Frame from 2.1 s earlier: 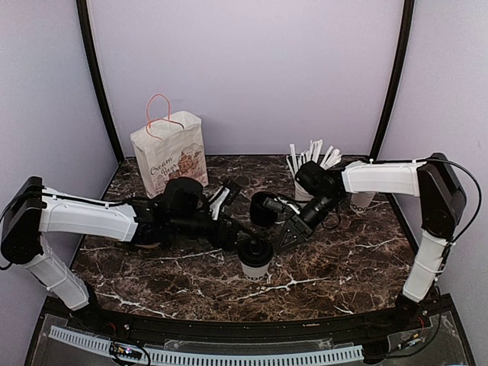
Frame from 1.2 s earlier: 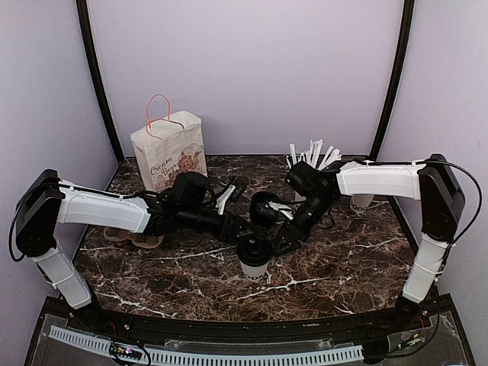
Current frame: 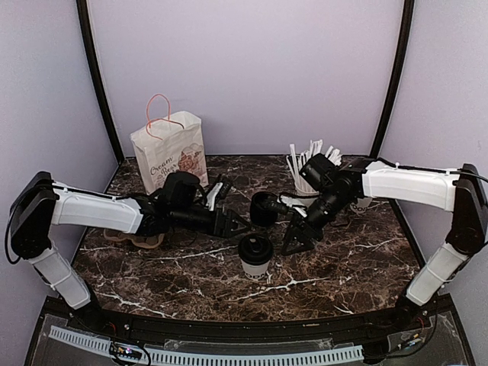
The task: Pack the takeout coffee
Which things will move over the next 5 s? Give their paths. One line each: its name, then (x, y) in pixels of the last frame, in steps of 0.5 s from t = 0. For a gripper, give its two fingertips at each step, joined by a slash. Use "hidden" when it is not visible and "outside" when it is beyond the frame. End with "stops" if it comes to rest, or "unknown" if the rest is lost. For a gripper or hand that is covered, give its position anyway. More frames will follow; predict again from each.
robot's left gripper: (237, 225)/(250, 227) (249, 225)/(262, 226) (238, 234)/(251, 235) (226, 228)/(241, 229) (223, 240)/(235, 240) (223, 248)/(233, 246) (226, 249)/(236, 247) (227, 251)/(237, 249) (229, 253)/(236, 252) (231, 244)/(239, 243) (236, 222)/(247, 222)
robot's right gripper: (282, 254)/(285, 241) (274, 252)/(279, 235) (269, 240)/(277, 225) (270, 238)/(278, 224) (274, 257)/(277, 251) (273, 258)/(275, 255) (271, 256)/(273, 254) (270, 256)/(273, 255) (269, 258)/(274, 259) (270, 256)/(274, 256) (272, 254)/(276, 250)

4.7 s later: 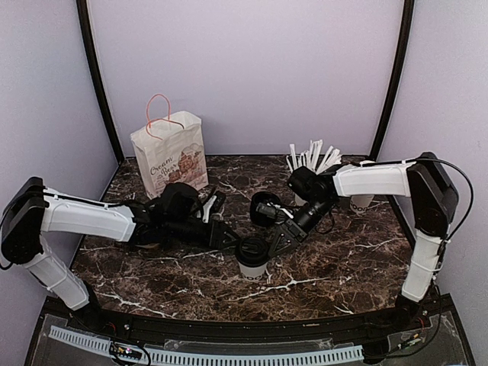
white coffee cup with black lid: (252, 258) (253, 257) (255, 256) (253, 248) (252, 247) (252, 247) (252, 247) (252, 247) (252, 246) stops
robot's left gripper: (230, 240)/(239, 240) (232, 226)/(245, 227) (231, 245)/(245, 247) (236, 226)/(248, 229) (228, 217)/(241, 221) (218, 233)/(229, 231) (228, 235)/(237, 231) (231, 234)/(239, 231) (232, 234)/(239, 232) (233, 233)/(238, 231) (228, 218)/(236, 217)
robot's right gripper: (271, 254)/(275, 252) (274, 253)/(277, 249) (275, 246)/(277, 240) (275, 264)/(274, 256) (279, 259)/(280, 252) (272, 246)/(276, 242) (273, 241)/(277, 238) (270, 239)/(274, 237) (270, 241)/(275, 241) stops

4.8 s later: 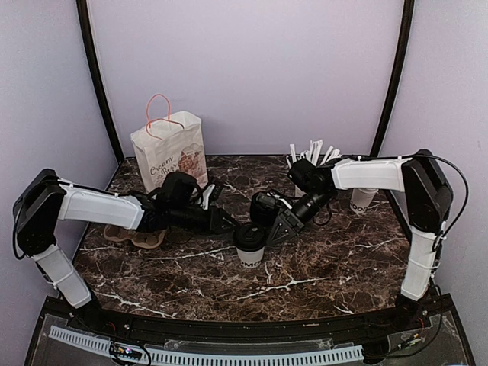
white coffee cup with black lid: (250, 244) (249, 243) (248, 242) (248, 242) (248, 242) (247, 244) (246, 244) (276, 241) (326, 225) (342, 219) (344, 219)
robot's left gripper: (231, 227)/(237, 225) (227, 204)/(240, 204) (229, 206)/(247, 218) (217, 215)/(234, 232) (185, 218)/(206, 227) (185, 221)/(206, 228) (187, 221)/(207, 228) (189, 223)/(209, 230) (200, 216)/(219, 222) (199, 212)/(218, 218) (171, 174)/(194, 180)
robot's right gripper: (269, 244)/(272, 241) (272, 243)/(274, 239) (292, 224)/(292, 208) (279, 231)/(281, 207) (249, 235)/(252, 211) (247, 243)/(250, 219) (245, 244)/(249, 222) (274, 243)/(278, 221) (330, 217)/(342, 202) (341, 211)/(356, 199) (344, 189)/(359, 176)

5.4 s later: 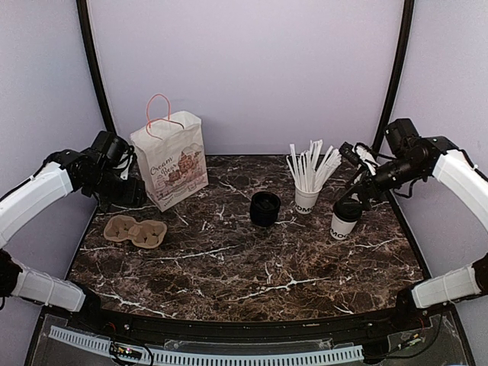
white paper bag with orange handles: (171, 159) (171, 159) (171, 159) (171, 156) (170, 146) (174, 146) (205, 189) (229, 214) (237, 215) (237, 216) (236, 222)
robot's left gripper: (125, 198)/(147, 199) (123, 124)/(142, 121) (146, 128)/(157, 128) (156, 124)/(158, 124) (149, 111)/(149, 111) (151, 113)/(152, 113) (166, 149)/(166, 149) (207, 182)/(207, 182) (225, 183)/(225, 183) (223, 184)/(223, 184) (216, 192)/(216, 192)
robot's right gripper: (339, 204)/(346, 187) (331, 209)/(335, 194) (334, 217)/(338, 201) (332, 217)/(336, 201) (331, 216)/(336, 202) (329, 214)/(334, 200) (329, 208)/(333, 195) (328, 209)/(333, 196) (328, 204)/(332, 192) (324, 197)/(328, 185) (318, 196)/(319, 183)

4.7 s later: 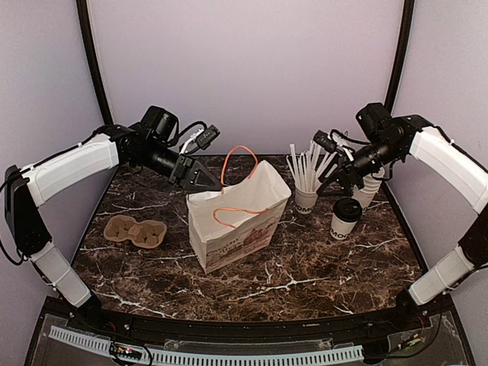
white paper bag with orange handles: (236, 217) (236, 227) (248, 240) (251, 242) (250, 241) (251, 238) (255, 239) stops
brown cardboard cup carrier: (135, 231) (135, 231) (135, 231) (135, 231) (135, 231) (135, 231) (135, 231) (135, 231) (143, 226) (148, 222) (148, 222)
robot's left gripper: (221, 188)/(221, 188) (215, 193)/(215, 193) (226, 194)/(226, 195) (236, 183)/(240, 190) (180, 161)/(191, 174) (145, 191)/(163, 195) (130, 218)/(145, 220) (154, 232)/(155, 232) (170, 202)/(174, 202) (142, 193)/(157, 203) (160, 206)/(166, 212)
robot's right gripper: (318, 193)/(320, 180) (318, 192)/(319, 179) (318, 185)/(320, 172) (294, 190)/(293, 171) (266, 192)/(265, 180) (265, 191)/(265, 191) (271, 194)/(271, 193) stops

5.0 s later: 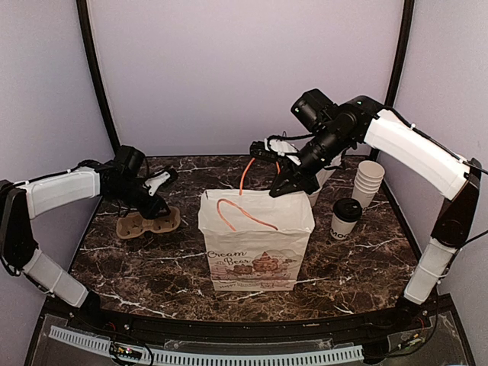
brown cardboard cup carrier: (148, 222) (148, 222) (148, 222) (146, 219) (146, 218) (146, 218) (146, 218) (146, 218) (146, 218) (150, 214) (160, 188)
robot's left gripper: (165, 208)/(170, 213) (186, 236)/(187, 238) (178, 201)/(182, 204) (180, 227)/(182, 229) (183, 203)/(184, 204) (152, 188)/(163, 196) (144, 201)/(154, 211) (141, 207)/(151, 217) (143, 211)/(151, 220) (148, 211)/(154, 217) (155, 190)/(161, 194)

